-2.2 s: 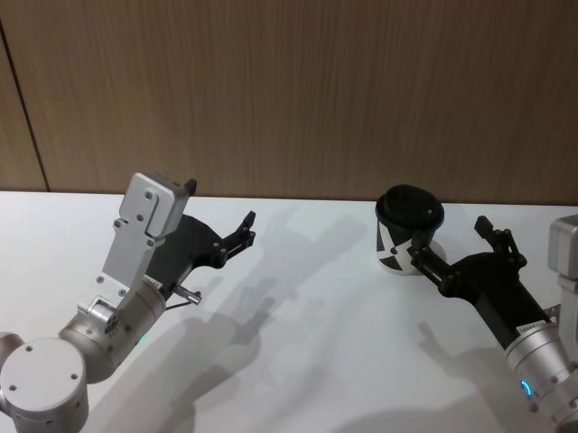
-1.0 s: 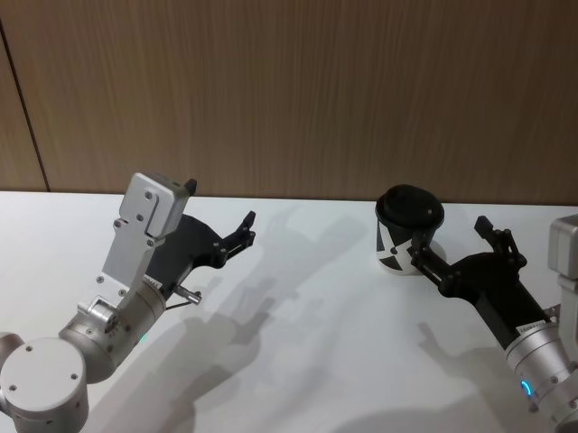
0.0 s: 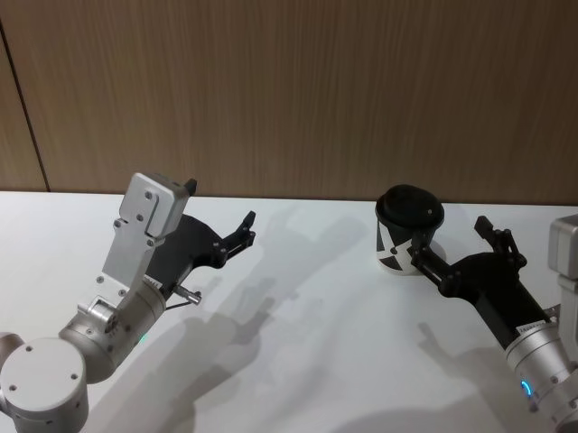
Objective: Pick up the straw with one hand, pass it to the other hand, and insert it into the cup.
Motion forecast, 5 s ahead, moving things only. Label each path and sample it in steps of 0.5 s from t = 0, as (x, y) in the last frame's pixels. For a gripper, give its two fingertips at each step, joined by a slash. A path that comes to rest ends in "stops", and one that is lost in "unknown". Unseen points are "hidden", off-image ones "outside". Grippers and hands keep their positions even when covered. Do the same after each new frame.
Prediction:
robot's left gripper: (194, 181)/(250, 214) (194, 181)/(250, 214) (193, 183)/(250, 215) (175, 202)/(235, 227) (139, 212)/(202, 237) (104, 224)/(171, 243) (74, 250)/(143, 254) (59, 270)/(129, 271) (67, 266)/(136, 276) (60, 276)/(129, 281) (53, 295)/(122, 294)

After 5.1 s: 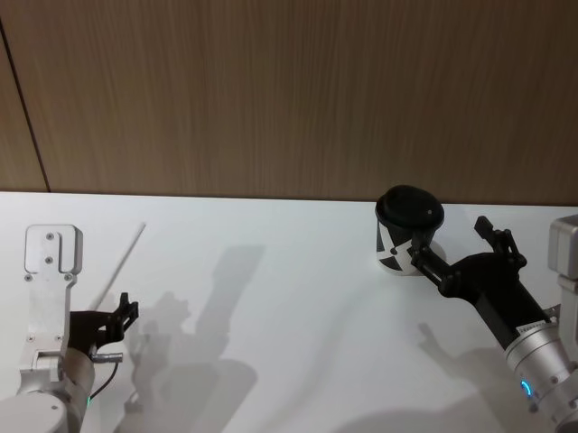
robot's left gripper: (53, 297)/(121, 297) (62, 289)/(128, 296) (61, 281)/(126, 286) (60, 282)/(125, 280) (60, 292)/(124, 288) (63, 298)/(127, 295) (65, 303)/(128, 299) (63, 305)/(126, 300) (64, 308)/(127, 303) (66, 311)/(126, 306) (81, 310)/(113, 307)

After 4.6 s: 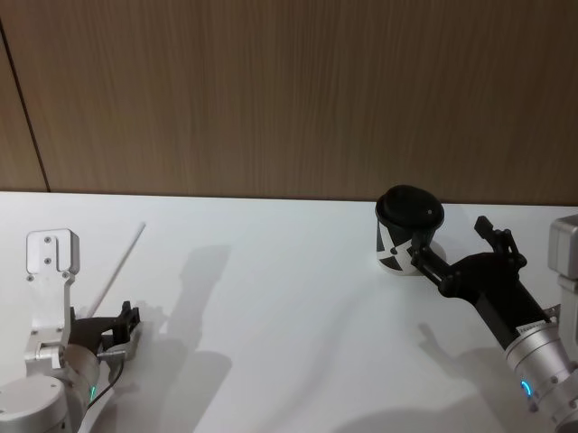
white straw: (117, 269) (119, 269) (109, 266) (109, 266) (113, 261) (128, 236) (160, 198) (195, 158) (247, 128) (285, 117) (312, 108)
robot's left gripper: (69, 311)/(124, 306) (83, 310)/(111, 308) (95, 311)/(98, 311) (95, 311)/(97, 311) (98, 309)/(100, 309) (111, 286)/(113, 286) (128, 257)/(130, 257) (160, 216)/(163, 217) (200, 189)/(202, 191) (232, 176)/(234, 178) (253, 167)/(255, 168)

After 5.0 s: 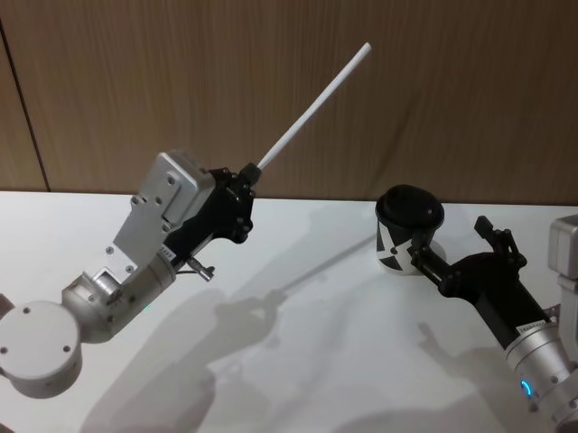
white straw: (312, 108) (335, 114) (355, 127) (362, 132) stops
robot's left gripper: (253, 167)/(255, 168) (274, 170)/(276, 171) (289, 181)/(291, 183) (295, 186)/(297, 188) stops
robot's right gripper: (417, 234)/(479, 220) (417, 234)/(479, 220) (417, 234)/(479, 220) (417, 234)/(479, 220) (417, 234)/(479, 220) (416, 223)/(477, 209) (415, 199)/(471, 191) (407, 191)/(454, 189) (403, 170)/(441, 179) (389, 152)/(424, 168) (374, 134)/(406, 154)

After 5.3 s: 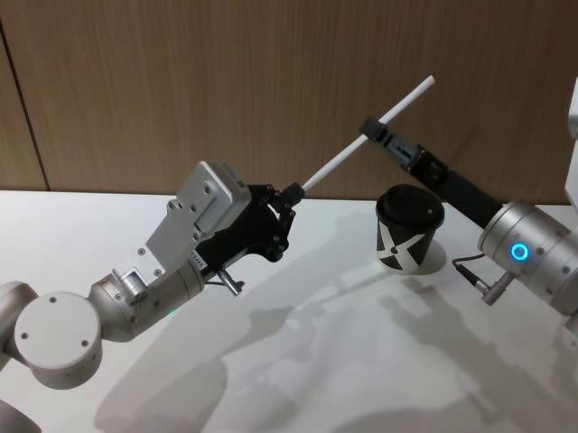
white straw: (365, 134) (365, 134) (365, 134) (365, 134) (366, 137) (368, 140) (370, 141) (372, 143) (374, 141) (395, 129) (416, 117)
robot's left gripper: (297, 187)/(299, 189) (298, 187)/(299, 189) (298, 187)/(299, 189) (298, 187)/(299, 189) (298, 187)/(299, 189) (298, 187)/(299, 189) (298, 187)/(299, 189) (297, 187)/(299, 189) (293, 175)/(311, 196) (283, 162)/(322, 209) (279, 160)/(324, 213)
robot's right gripper: (365, 124)/(397, 148) (349, 115)/(381, 141) (344, 111)/(375, 139) (344, 112)/(374, 139) (351, 119)/(367, 133) (360, 127)/(363, 129) (362, 128)/(363, 129) (362, 128)/(363, 129) (364, 126)/(365, 127) (374, 120)/(375, 121) (403, 102)/(405, 102)

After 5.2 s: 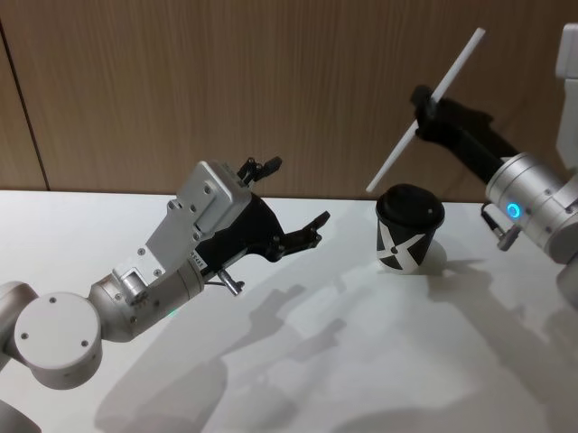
white straw: (424, 113) (451, 96) (465, 91) (461, 103) (456, 115) (453, 125) (453, 131) (453, 136) (443, 172) (436, 195) (434, 200)
robot's right gripper: (418, 90)/(420, 90) (452, 67)/(454, 66) (456, 68)/(458, 68) (449, 86)/(452, 85) (443, 98)/(445, 97) (442, 107)/(444, 106) (442, 112)/(444, 112) (442, 118)/(444, 117) (436, 122)/(447, 118) (422, 127)/(457, 113) (415, 131)/(467, 111)

